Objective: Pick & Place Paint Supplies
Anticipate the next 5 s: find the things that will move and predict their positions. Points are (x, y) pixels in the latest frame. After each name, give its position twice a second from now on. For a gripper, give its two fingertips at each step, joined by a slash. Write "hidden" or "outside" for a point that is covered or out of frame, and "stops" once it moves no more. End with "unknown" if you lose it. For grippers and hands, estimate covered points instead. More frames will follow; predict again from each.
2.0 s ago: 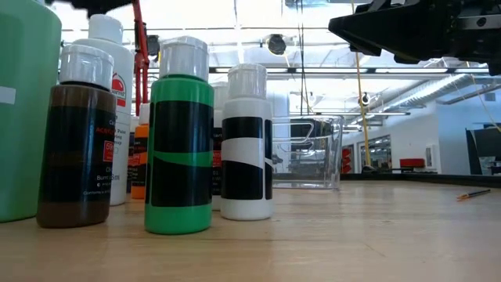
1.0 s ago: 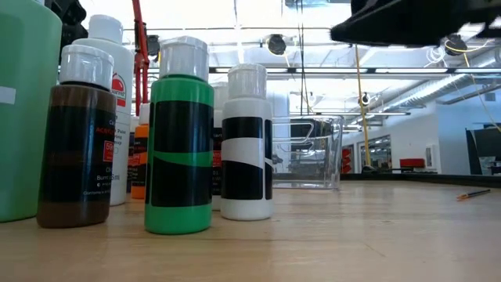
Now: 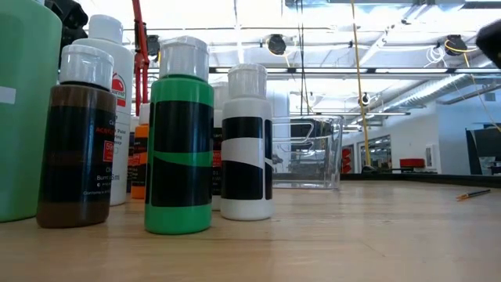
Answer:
thin paintbrush: (474, 194) (474, 194) (474, 194) (474, 194) (474, 194) (474, 194) (474, 194) (474, 194) (474, 194) (479, 196) (407, 143)
robot's left gripper: (158, 63)/(158, 62) (158, 61)/(158, 60) (158, 60)/(158, 59) (158, 58)/(157, 57) (163, 67)/(162, 66) (177, 35)/(176, 34) (183, 44)/(181, 43) (182, 54)/(180, 53) (181, 62)/(180, 62) stops
robot's right gripper: outside outside outside outside (337, 23)/(337, 23) (296, 37)/(296, 37) (298, 44)/(298, 44) (394, 100)/(394, 100) (454, 154)/(428, 151) (450, 181)/(441, 179) (389, 137)/(389, 137)

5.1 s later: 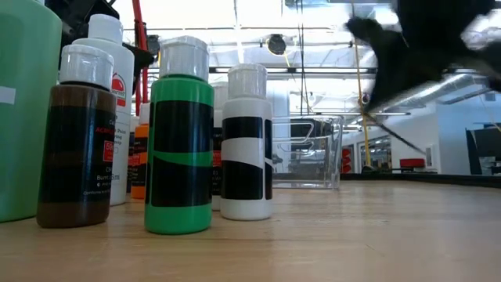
thin paintbrush: (389, 129) (282, 22) (256, 53) (241, 65) (224, 61) (214, 61) (212, 45) (210, 17) hidden hidden hidden
robot's left gripper: (182, 61)/(180, 59) (194, 40)/(192, 38) (258, 38)/(257, 35) (269, 49)/(266, 32) (270, 49)/(267, 27) (270, 44)/(268, 26) (270, 31)/(270, 31) outside (208, 20)/(208, 20) (216, 52)/(216, 52) (223, 79)/(223, 79)
robot's right gripper: (368, 109)/(368, 109) outside (266, 67)/(266, 67) (260, 73)/(260, 73) (249, 66)/(249, 66) (240, 67)/(240, 67) (240, 68)/(240, 68) (251, 51)/(251, 51) (336, 15)/(336, 15) (368, 22)/(368, 22) (366, 23)/(366, 23)

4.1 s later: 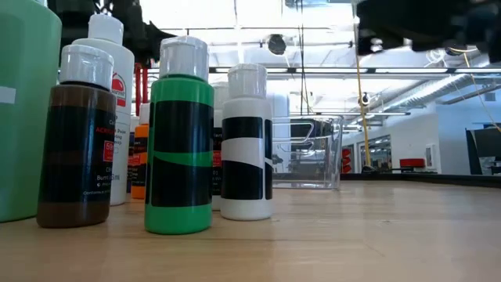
robot's left gripper: (208, 37)/(208, 37) (219, 59)/(219, 59) (223, 84)/(223, 84) (225, 86)/(226, 85) (221, 65)/(225, 61) (166, 13)/(165, 11) (139, 12)/(139, 12) (150, 54)/(150, 54) (154, 77)/(154, 77) stops
robot's right gripper: (357, 11)/(357, 11) (366, 23)/(366, 23) (366, 23)/(366, 23) (366, 24)/(366, 24) (366, 24)/(366, 24) (366, 29)/(366, 29) (366, 34)/(366, 34) (363, 40)/(363, 40) (341, 85)/(341, 85) (340, 68)/(340, 68) (375, 43)/(375, 43)

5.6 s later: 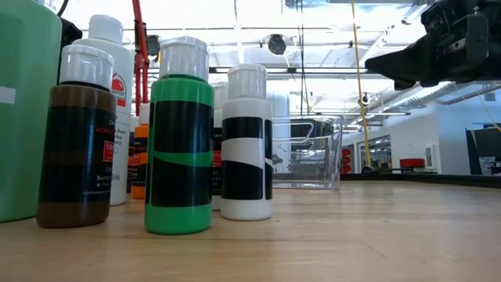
clear plastic bin: (297, 152) (297, 152) (297, 152) (297, 152) (300, 152) (310, 153) (325, 150) (338, 143) (351, 135) (360, 136) (362, 147)
robot's right gripper: (374, 69)/(374, 69) (375, 72)/(375, 72) (346, 70)/(345, 71) (319, 81)/(316, 83) (321, 110)/(319, 107) (339, 124)/(336, 121) (358, 131)/(357, 130) (372, 128)/(371, 128) (391, 102)/(391, 102) (405, 110)/(405, 110) (407, 121)/(407, 121)

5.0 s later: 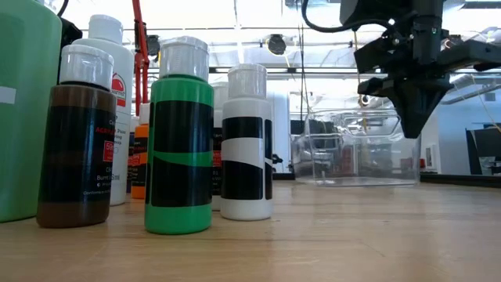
robot's left gripper: (157, 79)/(156, 79) (157, 79)/(156, 79) (157, 79)/(156, 79) (157, 79)/(156, 79) (157, 79)/(156, 79) (157, 79)/(156, 79) (157, 79)/(156, 79) (157, 79)/(156, 79) (157, 79)/(156, 79) (154, 45)/(153, 44) (161, 23)/(161, 23)
robot's right gripper: (407, 121)/(407, 121) (407, 122)/(402, 122) (419, 99)/(409, 101) (374, 4)/(370, 8) (401, 23)/(401, 23) (400, 48)/(400, 48) (402, 61)/(402, 61) (399, 70)/(399, 70) (399, 71)/(399, 71) (399, 71)/(399, 71) (398, 64)/(398, 64)

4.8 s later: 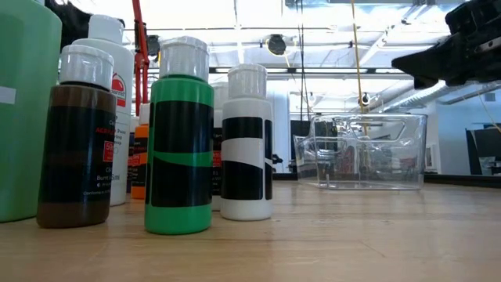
small dark paint bottle: hidden hidden hidden hidden hidden hidden hidden hidden (250, 69) (280, 99) (310, 129)
robot's left gripper: (149, 28)/(149, 27) (198, 16)/(198, 15) (230, 54)/(230, 54) (228, 51)/(226, 47) (246, 94)/(238, 88) (234, 114)/(226, 110) (233, 117)/(225, 113) (233, 115)/(229, 114) (270, 17)/(270, 13) (319, 47)/(322, 45) (316, 99)/(319, 98)

